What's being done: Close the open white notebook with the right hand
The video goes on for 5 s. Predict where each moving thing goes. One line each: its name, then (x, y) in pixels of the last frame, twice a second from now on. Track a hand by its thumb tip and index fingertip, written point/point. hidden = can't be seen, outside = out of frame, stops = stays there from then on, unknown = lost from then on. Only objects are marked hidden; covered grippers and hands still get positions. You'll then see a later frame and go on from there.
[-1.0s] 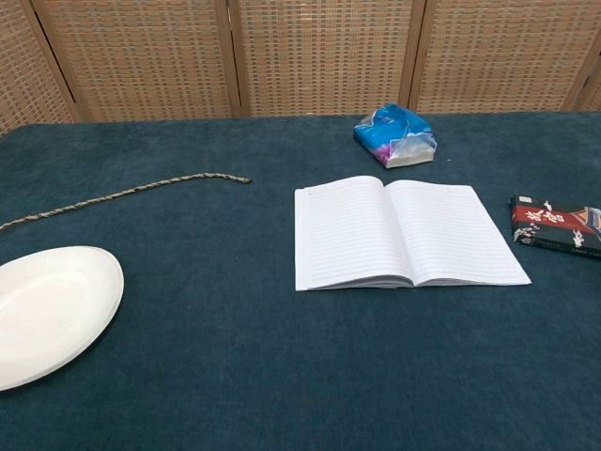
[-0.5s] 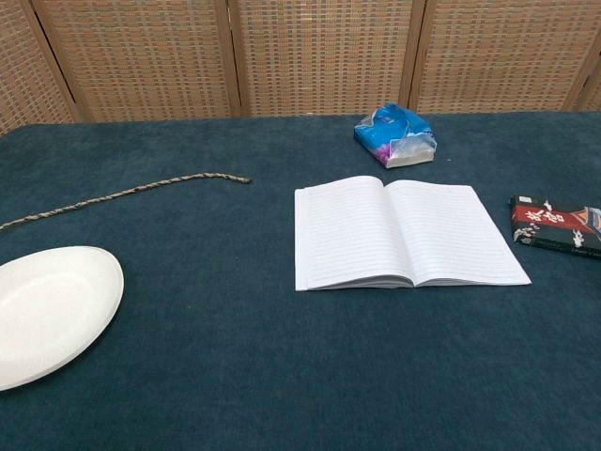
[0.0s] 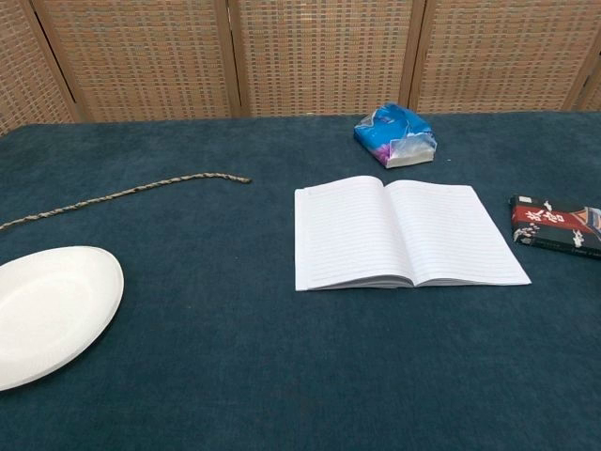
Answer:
white notebook with yellow spine: (405, 235) (405, 235) (405, 235) (405, 235) (405, 235) (405, 235) (405, 235) (405, 235) (405, 234) (405, 227) (406, 216)
right robot hand: outside (599, 265)/(536, 147) (501, 269)/(447, 158) (433, 279)/(387, 175) (392, 290)/(351, 189) (375, 291)/(338, 194) (369, 291)/(334, 197) (367, 292)/(333, 200) (365, 291)/(331, 199) (367, 272)/(338, 196) (371, 246)/(346, 193)

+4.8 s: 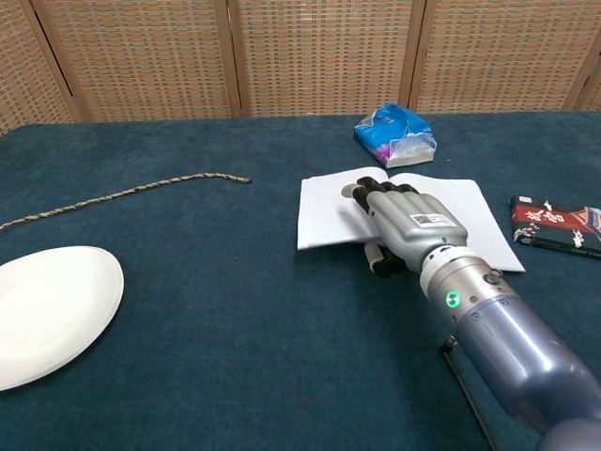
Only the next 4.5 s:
white notebook with yellow spine: (406, 217) (407, 215) (408, 214) (412, 204) (426, 195) (439, 194) (451, 199) (460, 213) stops
right robot hand: (370, 245)/(344, 192) (372, 246)/(349, 195) (375, 243)/(363, 184) (382, 226)/(378, 164) (399, 210)/(404, 148) (419, 198)/(430, 132) (444, 187)/(458, 118) (477, 183)/(492, 112) (549, 255)/(521, 147) outside

